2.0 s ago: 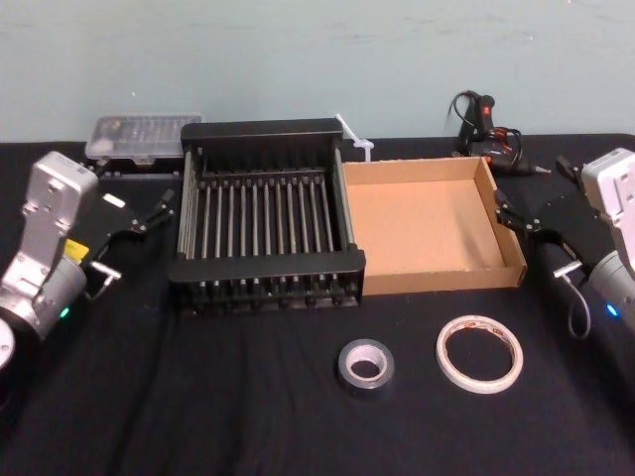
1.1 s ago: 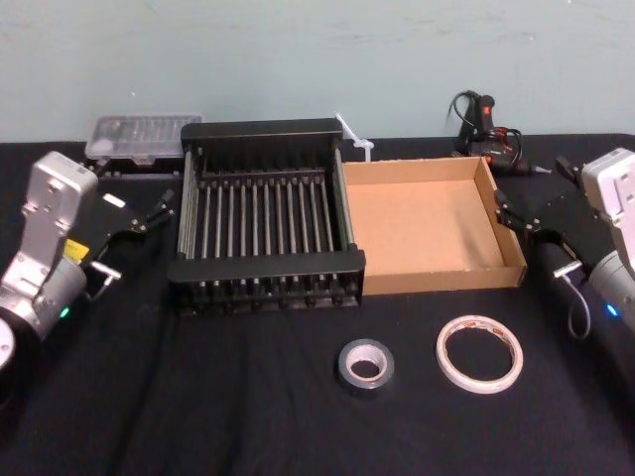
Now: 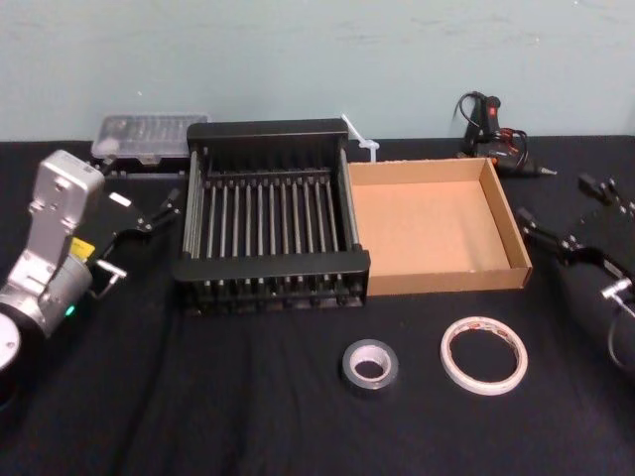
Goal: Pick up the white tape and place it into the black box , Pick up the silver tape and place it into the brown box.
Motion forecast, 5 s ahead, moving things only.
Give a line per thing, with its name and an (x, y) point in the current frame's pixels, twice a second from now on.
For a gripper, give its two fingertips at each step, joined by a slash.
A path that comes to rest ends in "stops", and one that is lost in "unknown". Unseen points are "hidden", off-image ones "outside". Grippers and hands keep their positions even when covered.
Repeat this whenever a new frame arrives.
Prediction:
robot's right gripper: (524, 212)/(581, 183) (528, 280)/(581, 247) (511, 320)/(558, 288) (493, 334)/(538, 303) (487, 337)/(530, 307) (488, 336)/(532, 307) (486, 339)/(530, 310) (485, 342)/(528, 313) (485, 342)/(528, 313) (490, 337)/(521, 316) (503, 330)/(513, 324)

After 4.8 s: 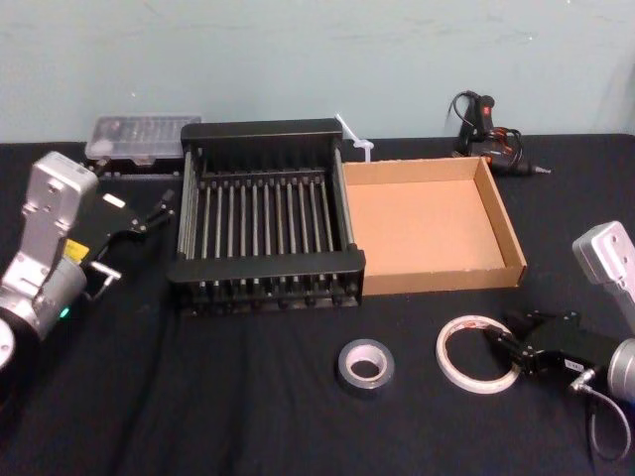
white tape roll: (480, 355) (482, 353) (483, 351) (484, 309) (476, 268) (438, 229) (385, 198) (336, 193) (313, 188) (308, 205) (306, 228)
robot's right gripper: (497, 332)/(515, 320) (506, 329)/(511, 325) (507, 328)/(512, 324) (512, 300)/(517, 297) (504, 243)/(509, 240) (465, 205)/(470, 201) (407, 172)/(412, 168) (358, 165)/(363, 161) (329, 161)/(334, 157) (331, 161)/(336, 157) (325, 165)/(339, 153)

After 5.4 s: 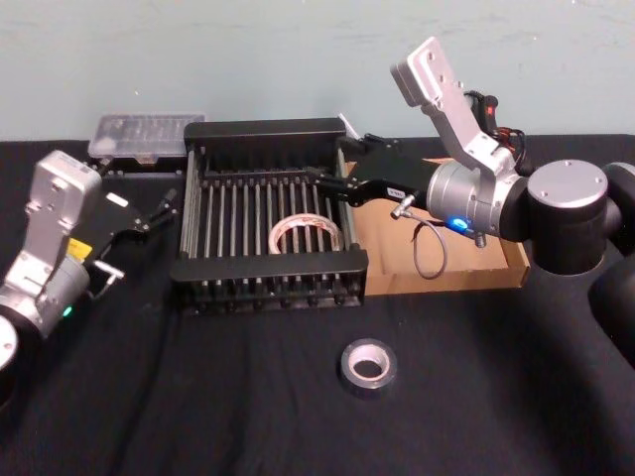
robot's right gripper: (316, 171)/(345, 147) (311, 176)/(352, 142) (355, 169)/(399, 136) (409, 229)/(450, 192) (410, 300)/(446, 260) (389, 336)/(421, 293) (368, 354)/(398, 310) (362, 356)/(391, 312) (362, 356)/(391, 313) (363, 357)/(392, 314) (366, 351)/(388, 319)

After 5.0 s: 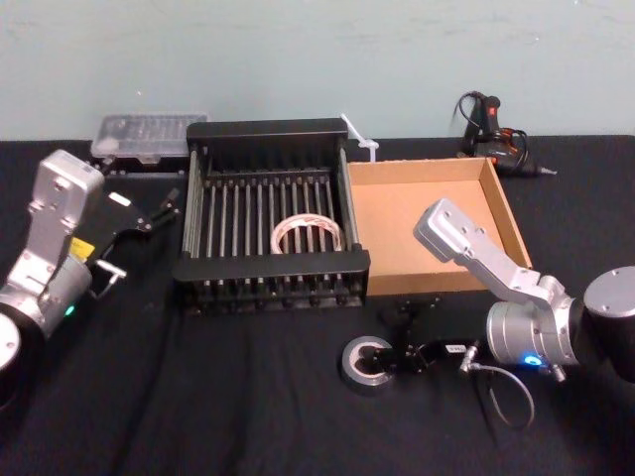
silver tape roll: (369, 366) (373, 356) (375, 354) (399, 302) (423, 250) (441, 211) (438, 226) (436, 237) stops
robot's right gripper: (366, 351)/(388, 319) (375, 341)/(383, 328) (378, 337)/(383, 329) (404, 287)/(410, 279) (442, 212)/(450, 206) (453, 197)/(462, 192) (450, 199)/(462, 192) (436, 206)/(471, 186) (432, 207)/(480, 179) (468, 160)/(528, 134) (490, 182)/(552, 158)

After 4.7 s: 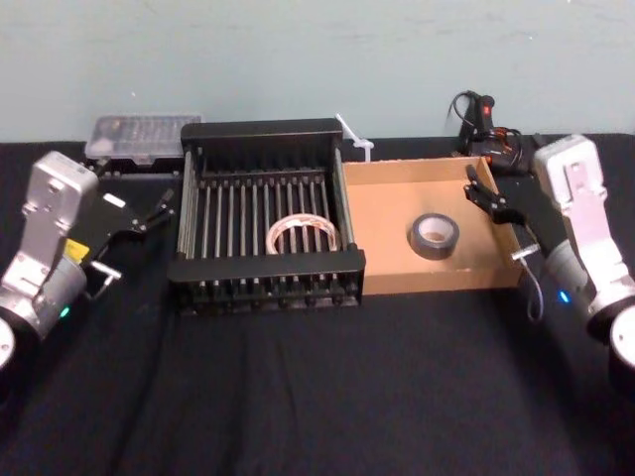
robot's right gripper: (481, 168)/(542, 142) (490, 182)/(552, 158) stops

